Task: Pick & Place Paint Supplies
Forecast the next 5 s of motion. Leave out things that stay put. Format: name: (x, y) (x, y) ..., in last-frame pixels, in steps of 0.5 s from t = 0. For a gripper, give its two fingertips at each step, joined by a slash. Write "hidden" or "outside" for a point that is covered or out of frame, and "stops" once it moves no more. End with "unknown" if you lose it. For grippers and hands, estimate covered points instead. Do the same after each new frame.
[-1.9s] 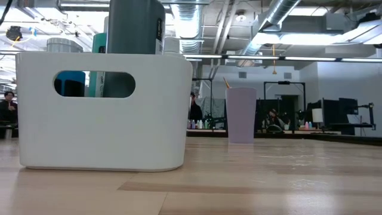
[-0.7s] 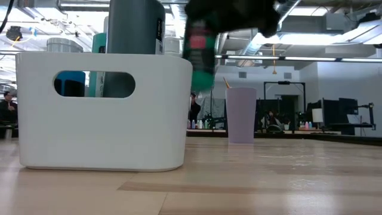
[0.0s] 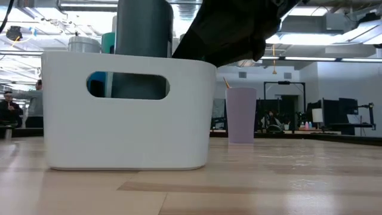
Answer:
white plastic bin: (128, 111) (138, 111) stops
green paint tube: (176, 96) (182, 105) (181, 107) (181, 110) stops
large dark gray bottle: (141, 78) (149, 79) (146, 79) (146, 79) (143, 79) stops
robot's right gripper: (178, 64)/(187, 72) (181, 94)/(191, 97) (183, 97)/(194, 100) (180, 91)/(198, 99) (179, 66)/(197, 77) (184, 28)/(197, 41) outside outside outside outside outside

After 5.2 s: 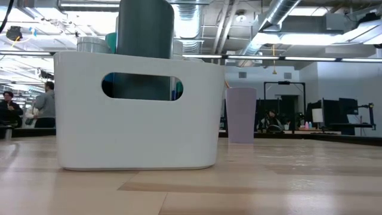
white plastic bin: (138, 111) (138, 111) (138, 111) (138, 111) (138, 111) (138, 111) (138, 111) (138, 111) (138, 110) (127, 109) (84, 104)
large dark gray bottle: (143, 79) (143, 79) (143, 79) (143, 79) (143, 79) (143, 79) (143, 79) (142, 77) (142, 73) (132, 69) (91, 54)
robot's left gripper: outside outside outside (79, 18)/outside (43, 65)/outside (52, 99)/(16, 66) (64, 142)/(32, 128) (98, 128)/(81, 125) (99, 124)/(78, 119) (93, 128)/(68, 120) (73, 131)/(29, 121)
robot's right gripper: outside (240, 29)/(234, 52) (245, 116)/(236, 117) (235, 118)/(230, 118) (232, 125)/(226, 123) (214, 150)/(211, 144) (216, 149)/(210, 145) (212, 142)/(206, 139) (217, 134)/(207, 135) (222, 122)/(208, 128) (202, 152)/(189, 150)

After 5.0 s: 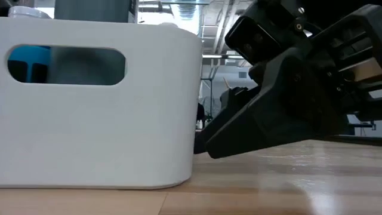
white plastic bin: (84, 104) (78, 100) (53, 96) stops
large dark gray bottle: (91, 54) (81, 47) (30, 31) stops
robot's left gripper: (73, 131)/(29, 121) (60, 128)/(3, 108) (47, 122)/outside (37, 116)/outside outside (3, 78)/outside (32, 72)/outside (59, 63)/(41, 42) (86, 60)/(74, 44) (115, 73)/(109, 63) (130, 79)/(129, 72)
robot's right gripper: (202, 152)/(189, 150) (202, 146)/(188, 146) (210, 136)/(187, 137) (213, 145)/(189, 143) (222, 164)/(199, 158) (242, 140)/(225, 135) (255, 90)/(235, 94) (253, 67)/(232, 79) (261, 87)/(241, 96) (264, 92)/(249, 95) (288, 88)/(278, 95)

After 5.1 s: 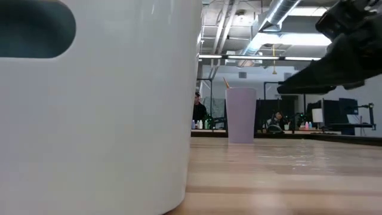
robot's left gripper: (134, 79)/(133, 72) (155, 74)/(156, 68) (177, 92)/(178, 89) (196, 95)/(197, 93) (200, 93)/(199, 91) (204, 90)/(204, 88) (204, 92)/(206, 90) (208, 91)/(210, 88) (221, 109)/(225, 107) stops
robot's right gripper: (285, 86)/(278, 92) (274, 101)/(276, 102) (263, 88)/(269, 88) (261, 100)/(265, 101) (264, 96)/(267, 99) (263, 101)/(266, 102) (264, 102)/(267, 105) (261, 102)/(264, 104) (246, 128)/(250, 128) (248, 123)/(251, 122) (257, 126)/(257, 127)

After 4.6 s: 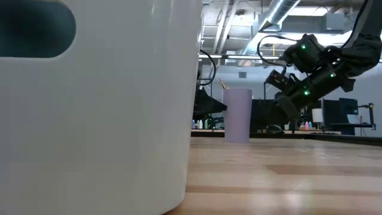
robot's right gripper: (252, 126)/(254, 123) (254, 117)/(253, 120) (257, 104)/(253, 108) (247, 114)/(244, 118) (245, 115)/(242, 118) (245, 115)/(242, 119) (245, 115)/(241, 119) (244, 115)/(241, 119) (243, 112)/(240, 116) (245, 109)/(239, 115) (243, 109)/(239, 115)

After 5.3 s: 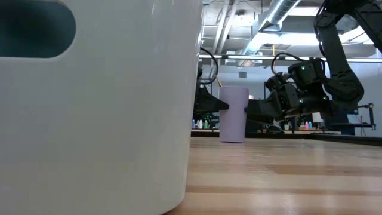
lilac cup with paintbrush: (233, 114) (232, 115) (232, 115) (233, 115) (233, 115) (231, 114) (229, 114) (221, 113) (217, 111) (211, 109) (206, 106)
robot's left gripper: (224, 111)/(228, 108) (222, 116)/(225, 114) (220, 119)/(224, 117) (220, 113)/(224, 111) (221, 110)/(225, 108) (223, 112)/(227, 109) (216, 108)/(220, 104) (206, 111)/(208, 106) (188, 121)/(190, 115) (168, 99)/(167, 89) (165, 97)/(162, 87)
robot's right gripper: (243, 109)/(239, 115) (243, 109)/(239, 115) (244, 108)/(238, 115) (244, 104)/(238, 115) (235, 105)/(230, 112) (230, 100)/(224, 108) (227, 102)/(221, 111) (219, 101)/(212, 110) (217, 99)/(209, 109) (209, 94)/(198, 106) (205, 90)/(193, 103)

